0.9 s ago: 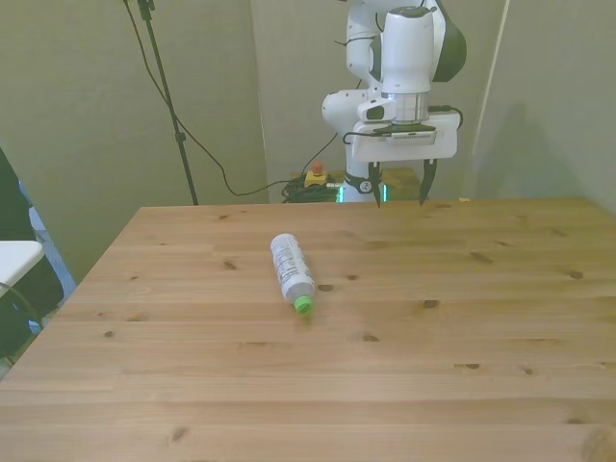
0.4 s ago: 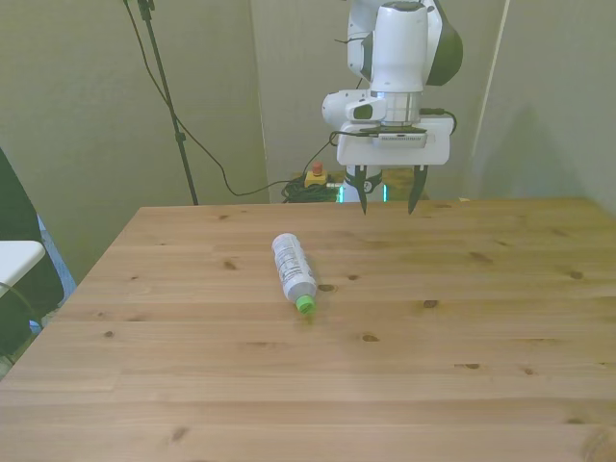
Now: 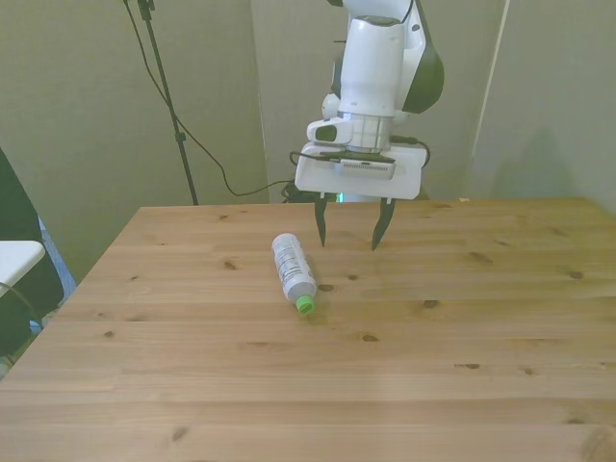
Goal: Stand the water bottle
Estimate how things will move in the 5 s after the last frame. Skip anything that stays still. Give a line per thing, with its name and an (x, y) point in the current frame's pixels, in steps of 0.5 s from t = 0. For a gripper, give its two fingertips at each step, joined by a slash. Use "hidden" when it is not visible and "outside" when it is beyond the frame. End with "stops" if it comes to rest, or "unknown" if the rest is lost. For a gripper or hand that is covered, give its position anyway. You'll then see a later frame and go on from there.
white bottle with green cap: (294, 270) (294, 270) (294, 271) (297, 271) (302, 272) (331, 274) (359, 272) (375, 304) (401, 373) (406, 374) (410, 363)
gripper: (325, 242)/(371, 246) (284, 277)/(331, 283) (276, 300)/(322, 307) (280, 303)/(319, 309) (289, 305)/(310, 309) (313, 308)/(326, 311) (335, 262)/(351, 267) (356, 259)/(374, 264) (396, 340)/(418, 349) (408, 341)/(430, 350) (405, 324)/(440, 337)

